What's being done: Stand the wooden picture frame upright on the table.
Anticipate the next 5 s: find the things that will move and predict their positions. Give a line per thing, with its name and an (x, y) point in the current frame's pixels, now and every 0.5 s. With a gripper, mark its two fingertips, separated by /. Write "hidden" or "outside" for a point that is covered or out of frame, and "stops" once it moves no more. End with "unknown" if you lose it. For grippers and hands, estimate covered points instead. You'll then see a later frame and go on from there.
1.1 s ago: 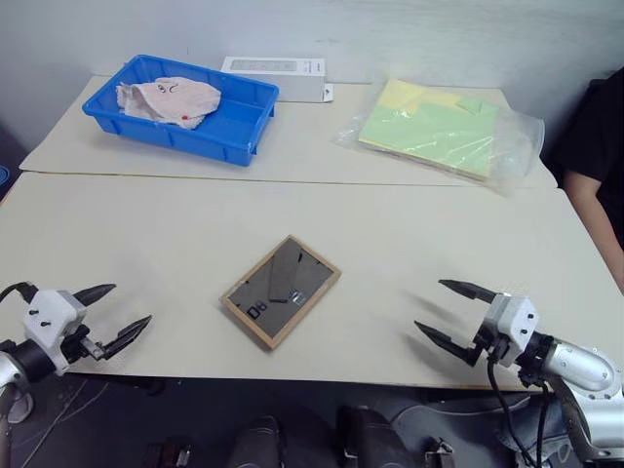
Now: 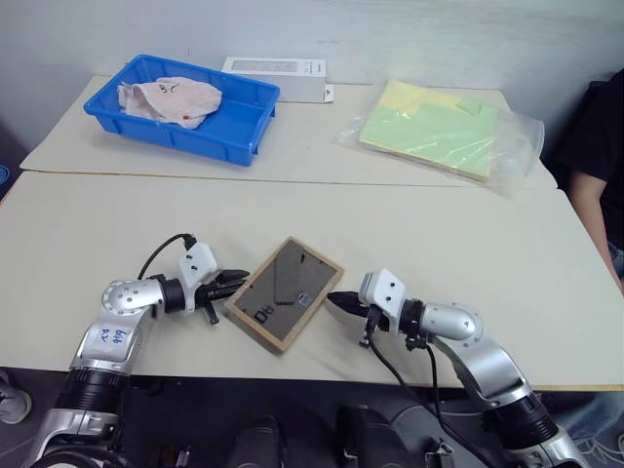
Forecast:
wooden picture frame: (285, 292) (306, 284) (309, 284) (306, 282) (300, 267) (293, 252) (295, 243) (297, 245) (297, 247) (289, 256) (281, 265)
left gripper: (250, 273)/(246, 282) (261, 284)/(263, 290) (246, 295)/(248, 292) (280, 284)/(284, 280) (280, 273)/(285, 273) (281, 262)/(285, 265) (285, 256)/(290, 262) (286, 259)/(292, 265) (287, 259)/(292, 266) (279, 269)/(283, 271) (271, 278)/(274, 276)
right gripper: (328, 294)/(327, 297) (345, 277)/(345, 280) (354, 292)/(354, 295) (344, 284)/(344, 288) (345, 268)/(342, 282) (345, 253)/(340, 276) (321, 237)/(313, 276) (285, 223)/(277, 266) (297, 225)/(284, 268) (334, 215)/(321, 264) (371, 205)/(359, 259)

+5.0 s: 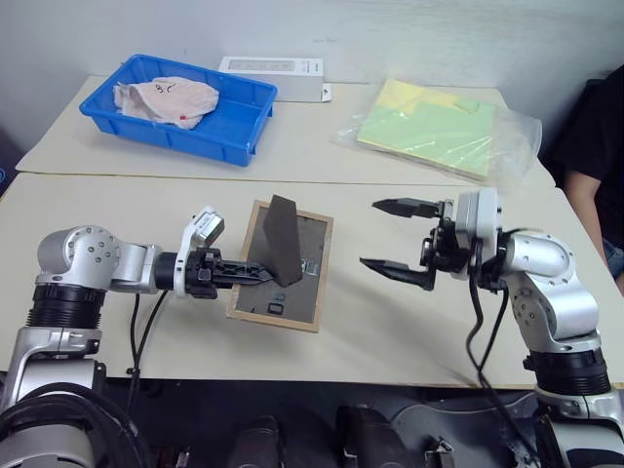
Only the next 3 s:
wooden picture frame: (281, 265) (291, 267) (296, 266) (336, 225) (381, 188) (378, 193) (375, 197)
left gripper: (271, 278)/(274, 276) (282, 274)/(285, 271) (285, 276)/(291, 262) (259, 257)/(268, 264) (240, 244)/(253, 289) (240, 240)/(253, 285) (240, 238)/(253, 283)
right gripper: (371, 205)/(359, 259) (346, 226)/(338, 267) (331, 234)/(327, 257) (354, 226)/(348, 241) (382, 223)/(375, 233) (377, 228)/(368, 244) (373, 231)/(362, 254)

